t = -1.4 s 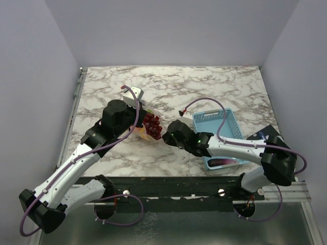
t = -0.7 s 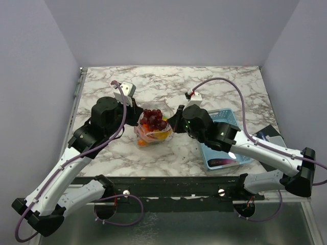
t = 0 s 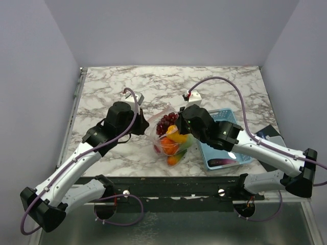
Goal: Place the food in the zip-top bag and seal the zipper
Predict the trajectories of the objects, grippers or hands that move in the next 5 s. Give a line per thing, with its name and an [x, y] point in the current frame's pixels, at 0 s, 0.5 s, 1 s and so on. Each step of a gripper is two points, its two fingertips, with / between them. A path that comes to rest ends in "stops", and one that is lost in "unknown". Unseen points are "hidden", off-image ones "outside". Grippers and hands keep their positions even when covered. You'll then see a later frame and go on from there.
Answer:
clear zip-top bag of produce: [171, 136] [167, 134] [164, 132] [161, 129] stops
robot's left gripper: [149, 124]/[149, 124] [148, 114]/[148, 114] [147, 110]/[147, 110] [146, 108]/[146, 108] [145, 109]/[145, 109] [145, 110]/[145, 110] [145, 111]/[145, 111] [144, 112]/[144, 112] stops
robot's right gripper: [176, 121]/[176, 121] [178, 114]/[178, 114] [177, 113]/[177, 113] [176, 113]/[177, 113] [191, 117]/[204, 115] [207, 139]/[221, 139] [219, 147]/[221, 148] [214, 154]/[214, 154] [216, 161]/[216, 161] [216, 165]/[216, 165] [216, 154]/[216, 154]

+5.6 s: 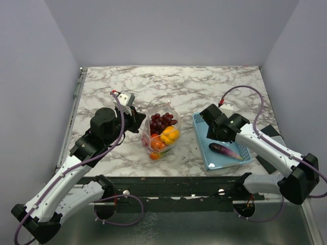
purple eggplant: [225, 151] [225, 152] [225, 152] [226, 150] [226, 147] [225, 146] [225, 146] [225, 146] [225, 146] [227, 134] [227, 114]
robot's right gripper: [212, 135]/[219, 136] [210, 143]/[227, 144] [214, 153]/[221, 154] [211, 152]/[218, 152] [213, 136]/[219, 137] [213, 129]/[227, 132] [223, 133]/[236, 138] [222, 133]/[233, 137] [223, 137]/[230, 140] [226, 125]/[233, 128] [229, 97]/[236, 100]

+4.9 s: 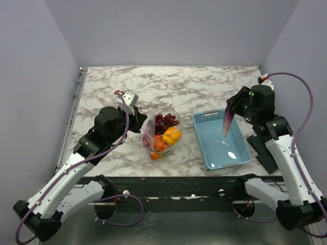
purple eggplant: [229, 117] [218, 98] [190, 88] [167, 103] [155, 116] [154, 122] [159, 127] [160, 129] stops
robot's right gripper: [230, 101]/[237, 104] [219, 83]/[225, 85] [192, 74]/[196, 74] [162, 90]/[166, 87] [152, 107]/[157, 103] [152, 112]/[157, 109] [154, 119]/[164, 113] [157, 116]/[169, 109] [164, 120]/[173, 113] [167, 130]/[173, 124] [169, 128]/[173, 124]

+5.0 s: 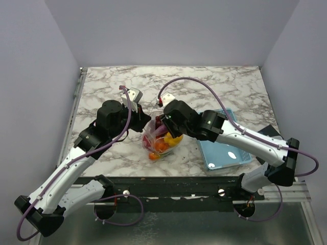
clear zip-top bag of produce: [162, 134] [162, 134] [163, 133] [162, 134] [163, 140] [164, 148] [161, 154] [160, 156] [160, 156] [158, 156] [156, 157]
purple eggplant: [162, 129] [163, 128] [165, 126] [166, 129] [166, 137] [164, 147] [159, 155] [158, 157] [158, 157] [156, 155] [154, 153]
robot's left gripper: [151, 117]/[151, 117] [152, 118]/[152, 118] [152, 118]/[152, 118] [153, 114]/[153, 114] [155, 118]/[155, 118] [160, 133]/[160, 133] [159, 138]/[159, 138] [161, 139]/[161, 139] [161, 139]/[161, 139] [161, 138]/[161, 138] [153, 133]/[154, 135]
robot's right gripper: [169, 128]/[173, 124] [169, 124]/[173, 121] [169, 114]/[179, 109] [178, 109]/[189, 101] [188, 121]/[196, 109] [189, 146]/[190, 132] [182, 156]/[180, 142] [178, 165]/[176, 152] [172, 164]/[171, 153] [171, 158]/[171, 158] [171, 148]/[171, 148]

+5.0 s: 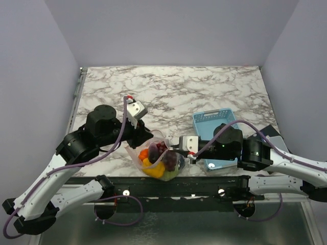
clear zip-top bag of produce: [156, 157] [157, 162] [160, 166] [160, 166] [160, 165] [158, 166] [157, 168] [156, 171] [157, 174] stops
purple eggplant: [154, 153] [153, 157] [155, 161] [154, 160] [151, 162] [149, 163] [147, 165] [146, 168] [144, 170] stops
robot's left gripper: [151, 132]/[154, 135] [154, 125]/[161, 141] [171, 133]/[171, 153] [173, 145]/[171, 162] [170, 148]/[171, 160] [168, 153]/[168, 153] [167, 155]/[167, 155] [166, 159]/[166, 159] [166, 161]/[166, 161] [164, 163]/[164, 163] [166, 148]/[166, 165]
robot's right gripper: [171, 148]/[171, 148] [173, 151]/[173, 151] [172, 153]/[172, 153] [172, 150]/[172, 150] [172, 148]/[172, 148] [172, 144]/[172, 144] [173, 146]/[175, 140] [174, 156]/[176, 144] [168, 157]/[169, 150] [166, 156]/[166, 156] [166, 158]/[166, 158]

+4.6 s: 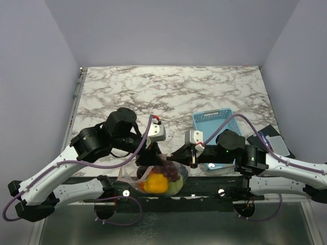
clear zip-top bag of produce: [156, 177] [156, 177] [157, 177] [157, 177] [163, 171] [168, 162] [168, 151] [167, 140] [166, 131] [166, 126] [170, 123]
purple eggplant: [144, 171] [145, 171] [146, 170] [146, 169] [149, 164] [153, 157] [154, 148] [156, 134] [157, 126] [160, 122] [163, 113]
robot's left gripper: [165, 160]/[165, 164] [167, 147]/[167, 164] [170, 151]/[170, 158] [170, 156]/[170, 156] [171, 154]/[171, 154] [169, 149]/[169, 149] [161, 145]/[161, 145] [154, 143]/[154, 143] [146, 145]/[146, 145] [140, 145]/[140, 145] [135, 135]/[145, 145]
robot's right gripper: [166, 156]/[166, 156] [166, 158]/[166, 158] [167, 158]/[167, 158] [166, 157]/[166, 157] [173, 151]/[173, 151] [178, 140]/[178, 140] [177, 125]/[177, 125] [180, 108]/[180, 108] [182, 100]/[182, 100] [183, 94]/[183, 94] [182, 96]/[182, 96]

